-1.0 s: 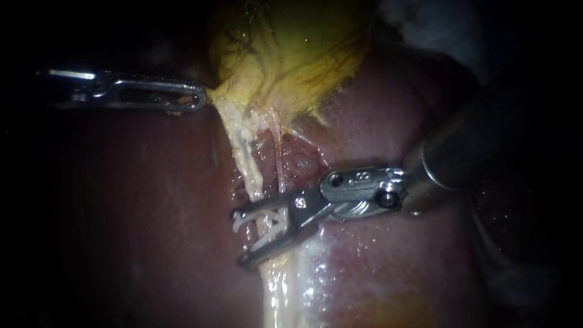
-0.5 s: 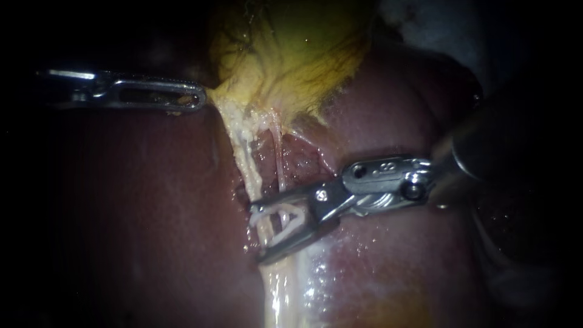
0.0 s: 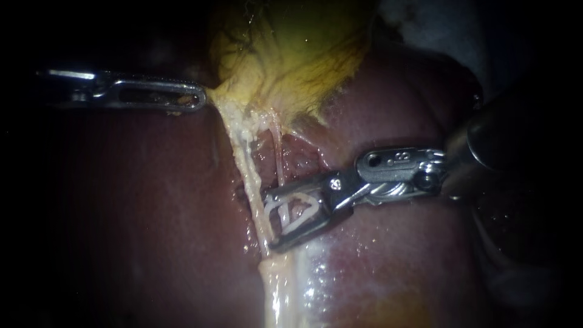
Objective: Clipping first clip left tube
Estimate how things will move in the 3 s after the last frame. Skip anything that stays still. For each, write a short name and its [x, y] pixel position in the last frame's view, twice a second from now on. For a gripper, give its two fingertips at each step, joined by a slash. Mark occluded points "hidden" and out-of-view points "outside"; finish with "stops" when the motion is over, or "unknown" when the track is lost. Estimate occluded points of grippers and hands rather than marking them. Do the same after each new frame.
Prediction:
white surgical clip: [292, 212] [293, 210] [296, 219] [280, 233] [265, 244] [262, 249] [258, 243]
right gripper: [265, 195]/[272, 248] [264, 199]/[272, 242] [267, 218]/[280, 252] [249, 231]/[269, 266] [234, 241]/[255, 279] [232, 247]/[250, 276] [227, 248]/[233, 261]

